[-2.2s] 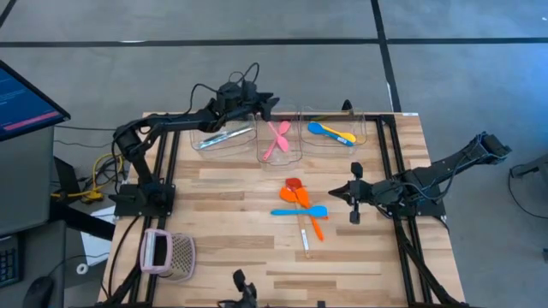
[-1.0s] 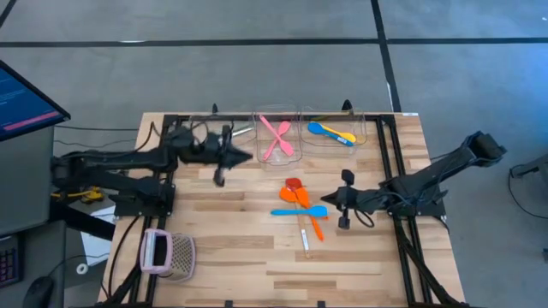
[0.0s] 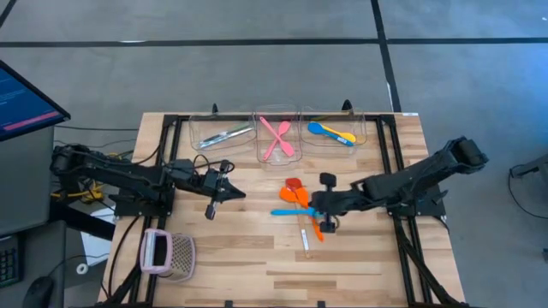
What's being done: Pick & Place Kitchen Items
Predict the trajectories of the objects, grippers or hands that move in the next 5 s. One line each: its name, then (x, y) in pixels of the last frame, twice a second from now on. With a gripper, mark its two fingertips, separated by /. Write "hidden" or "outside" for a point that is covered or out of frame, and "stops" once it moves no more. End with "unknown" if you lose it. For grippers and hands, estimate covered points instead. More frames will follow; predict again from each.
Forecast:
light blue spatula: (300, 211) (300, 211) (300, 211) (300, 211) (300, 211) (300, 211) (297, 210) (290, 203) (286, 183) (282, 155) (277, 128)
robot's right gripper: (308, 205)/(308, 205) (302, 215)/(302, 215) (303, 218)/(301, 212) (303, 215)/(301, 207) (302, 216)/(301, 209) (304, 216)/(303, 210) (302, 212)/(302, 211) (297, 205)/(297, 203) (291, 188)/(291, 187) (282, 162)/(282, 161) (282, 132)/(283, 131)

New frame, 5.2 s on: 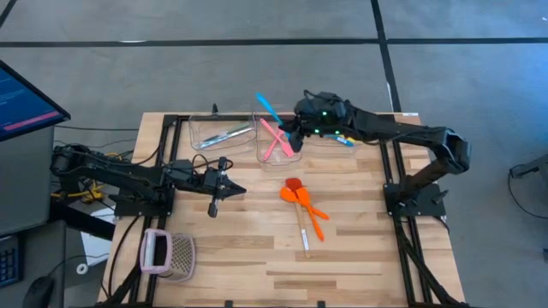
light blue spatula: (276, 117) (280, 117) (281, 124) (277, 141) stops
robot's right gripper: (279, 126)/(280, 125) (279, 122)/(279, 121) (280, 129)/(280, 128) (277, 132)/(280, 130) (281, 132)/(284, 130) (306, 181)/(307, 178) (311, 203)/(312, 200) (320, 214)/(323, 213) (304, 223)/(306, 220) (285, 224)/(286, 221) (294, 223)/(294, 223)

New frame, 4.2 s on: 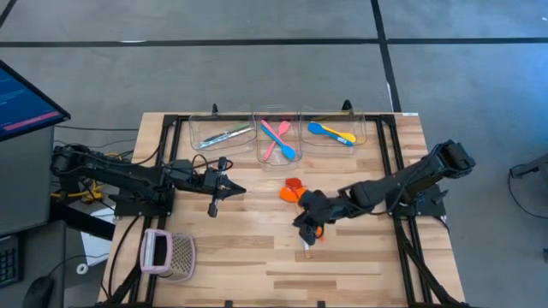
orange spatula: (310, 213) (310, 213) (310, 213) (310, 213) (310, 213) (310, 213) (310, 213) (311, 213) (306, 213) (295, 187) (284, 137)
robot's right gripper: (293, 224)/(295, 221) (286, 224)/(287, 223) (302, 215)/(302, 215) (309, 229)/(309, 229) (307, 237)/(311, 234) (309, 228)/(315, 223) (313, 223)/(318, 219) (314, 225)/(318, 222) (315, 228)/(316, 227) (299, 200)/(300, 199) (290, 143)/(291, 142)

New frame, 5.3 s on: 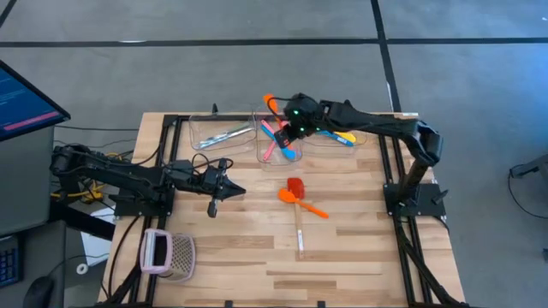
orange spatula: (279, 121) (280, 127) (281, 131) (282, 135) (283, 139) stops
robot's right gripper: (282, 134)/(283, 133) (284, 137)/(285, 137) (282, 139)/(289, 135) (289, 149)/(293, 141) (294, 175)/(294, 172) (302, 179)/(302, 177) (312, 197)/(313, 195) (309, 219)/(310, 217) (309, 213)/(311, 207) (307, 211)/(310, 201) (308, 211)/(310, 202)

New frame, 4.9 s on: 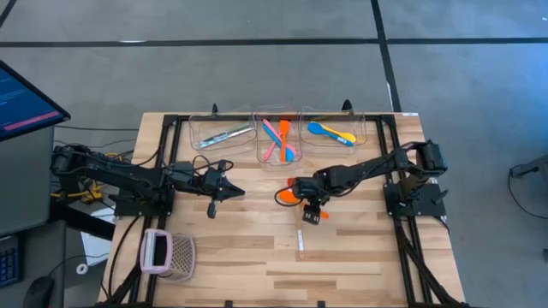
orange spoon: (302, 204) (302, 204) (302, 204) (302, 204) (302, 205) (306, 198) (287, 165) (275, 122) (278, 117) (280, 130) (277, 139)
robot's right gripper: (306, 211)/(309, 202) (306, 212)/(308, 204) (302, 209)/(305, 200) (301, 209)/(303, 202) (303, 205)/(303, 204) (304, 199)/(304, 199) (287, 166)/(287, 166) (272, 117)/(272, 117) (275, 119)/(275, 119) (277, 129)/(279, 128) (273, 126)/(280, 121)

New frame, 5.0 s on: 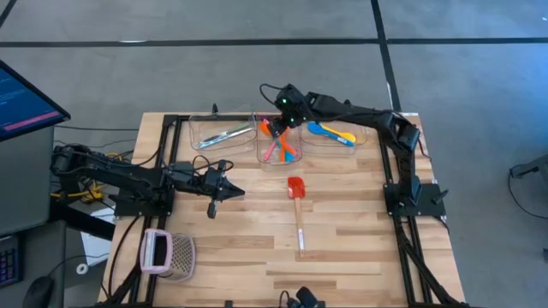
robot's right gripper: (273, 126)/(280, 121) (283, 131)/(287, 125) (302, 152)/(304, 147) (318, 167)/(321, 161) (324, 188)/(328, 182) (311, 210)/(314, 206) (298, 223)/(300, 219) (296, 229)/(296, 229) (292, 242)/(292, 242) (310, 242)/(310, 242) (318, 229)/(318, 229)

